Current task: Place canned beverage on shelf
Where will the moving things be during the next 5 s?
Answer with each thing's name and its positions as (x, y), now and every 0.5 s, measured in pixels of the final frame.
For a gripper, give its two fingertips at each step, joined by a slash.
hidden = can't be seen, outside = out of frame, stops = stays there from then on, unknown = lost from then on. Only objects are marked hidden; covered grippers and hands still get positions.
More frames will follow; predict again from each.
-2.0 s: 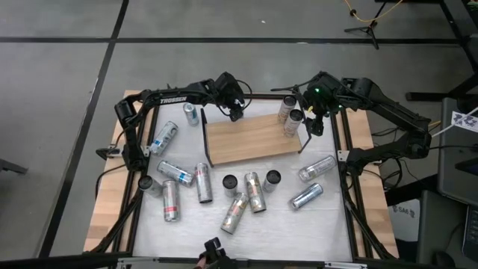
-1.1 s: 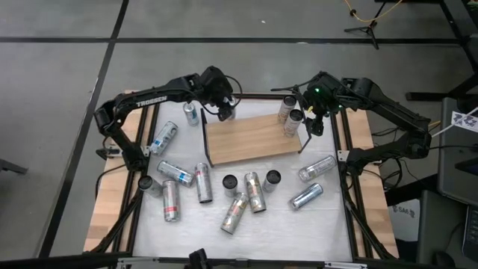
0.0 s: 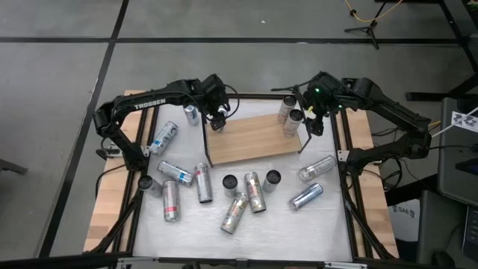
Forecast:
robot's left gripper: (220, 109)/(224, 119) (220, 109)/(224, 119) (221, 108)/(225, 119) (227, 96)/(232, 107) (212, 109)/(217, 121) (189, 136)/(197, 148) (170, 168)/(172, 182) (151, 170)/(151, 184) (144, 173)/(143, 187) stops

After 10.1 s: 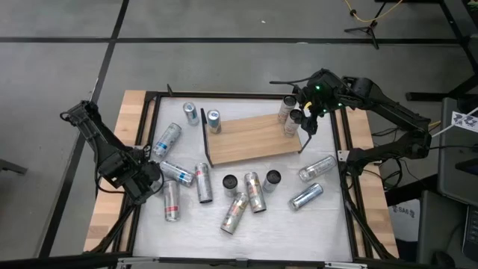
silver can with black top: (151, 186) (151, 186) (152, 185) (154, 186) (155, 187) (155, 187) (155, 188) (155, 191) (170, 189) (193, 178) hidden
silver can with red stripe: (172, 200) (172, 200) (172, 200) (173, 200) (174, 200) (174, 200) (173, 200) (171, 201) (168, 201) (164, 201) (158, 202)
robot's left gripper: (146, 171)/(146, 190) (148, 172)/(148, 190) (142, 172)/(143, 189) (145, 175)/(146, 193) (152, 178)/(153, 195) (153, 178)/(152, 196) (152, 181)/(150, 194) (142, 183)/(145, 195) (162, 176)/(167, 185) (205, 156)/(212, 164) (228, 127)/(237, 134)

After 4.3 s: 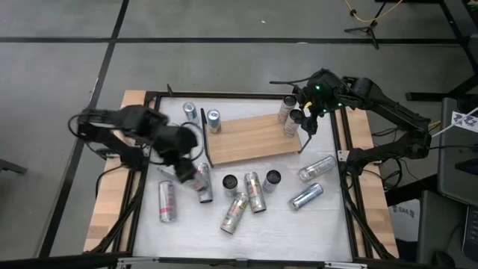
silver can with black top: (193, 178) hidden hidden hidden hidden hidden (236, 131) stops
silver can with red stripe: (167, 201) (160, 202) (154, 203) (148, 204) stops
robot's left gripper: (187, 167)/(193, 175) (224, 137)/(232, 143) (231, 124)/(238, 131) (232, 123)/(237, 133) (233, 123)/(238, 134) (233, 123)/(238, 134) (232, 121)/(239, 135) (228, 118)/(235, 132) (205, 99)/(212, 116) (185, 113)/(191, 129) (192, 125)/(197, 140)
robot's right gripper: (294, 122)/(299, 108) (294, 122)/(299, 108) (294, 122)/(298, 109) (294, 123)/(298, 109) (294, 123)/(298, 109) (294, 122)/(298, 109) (294, 122)/(298, 109) (290, 119)/(294, 105) (266, 113)/(267, 99) (241, 129)/(241, 113) (231, 132)/(232, 117)

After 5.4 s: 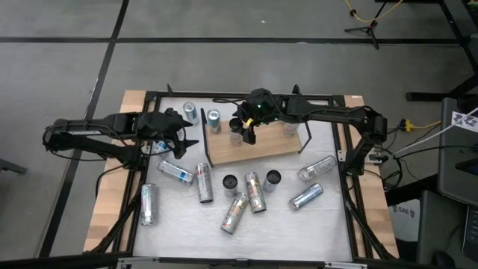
silver can with black top: (236, 131) (236, 132) (236, 132) (250, 124) (261, 116) stops
silver can with blue stripe: (176, 173) (176, 173) (176, 173) (176, 173) (176, 173) (176, 173) (175, 174) (173, 177) (170, 184) stops
robot's right gripper: (231, 130)/(233, 116) (233, 133)/(234, 118) (233, 132)/(234, 121) (247, 122)/(248, 111) (258, 111)/(260, 101) (257, 110)/(260, 100) (258, 112)/(261, 100) (260, 109)/(264, 95) (261, 99)/(263, 84) (260, 106)/(262, 92) (259, 108)/(261, 94)

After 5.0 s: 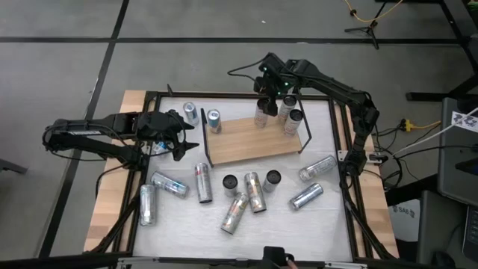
silver can with black top: (262, 113) (262, 112) (264, 112) (267, 113) (269, 112) stops
robot's left gripper: (195, 128)/(199, 144) (195, 128)/(199, 144) (195, 128)/(199, 144) (195, 128)/(199, 144) (195, 128)/(199, 144) (195, 128)/(199, 144) (195, 128)/(199, 144) (195, 128)/(199, 144) (195, 128)/(199, 144) (193, 112)/(202, 124) (175, 93)/(190, 96)
robot's right gripper: (259, 108)/(261, 94) (261, 111)/(263, 97) (263, 110)/(264, 100) (269, 111)/(270, 101) (273, 108)/(274, 97) (271, 109)/(272, 99) (272, 110)/(273, 100) (271, 111)/(273, 99) (270, 111)/(272, 96) (268, 106)/(269, 91) (264, 98)/(267, 82)

